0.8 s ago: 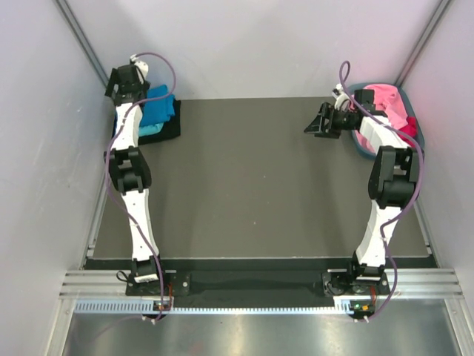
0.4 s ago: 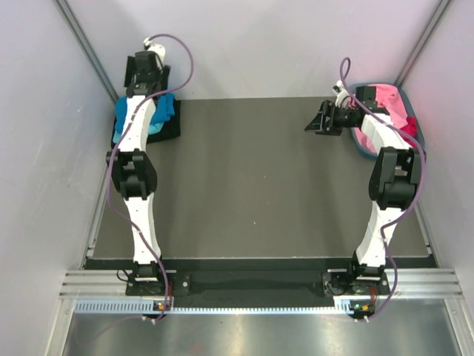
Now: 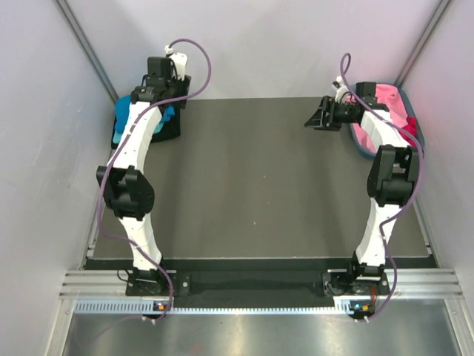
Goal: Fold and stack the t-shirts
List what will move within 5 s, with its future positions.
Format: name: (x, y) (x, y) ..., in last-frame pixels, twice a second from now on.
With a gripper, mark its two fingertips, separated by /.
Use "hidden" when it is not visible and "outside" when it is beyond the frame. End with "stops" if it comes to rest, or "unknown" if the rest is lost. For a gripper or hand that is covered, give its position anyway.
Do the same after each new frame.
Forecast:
robot's left gripper: (168, 97)/(182, 101) (162, 125)/(173, 128) (165, 113)/(174, 117) (173, 119)/(173, 119) (184, 107)/(188, 109) (169, 105)/(173, 108) (166, 107)/(171, 110) (166, 113)/(169, 116) (166, 118)/(166, 118) (167, 127)/(167, 127) (167, 121)/(167, 121)
robot's right gripper: (304, 126)/(314, 128) (301, 130)/(310, 131) (301, 131)/(309, 133) (302, 130)/(310, 132) (301, 129)/(309, 132) (301, 130)/(309, 133) stops

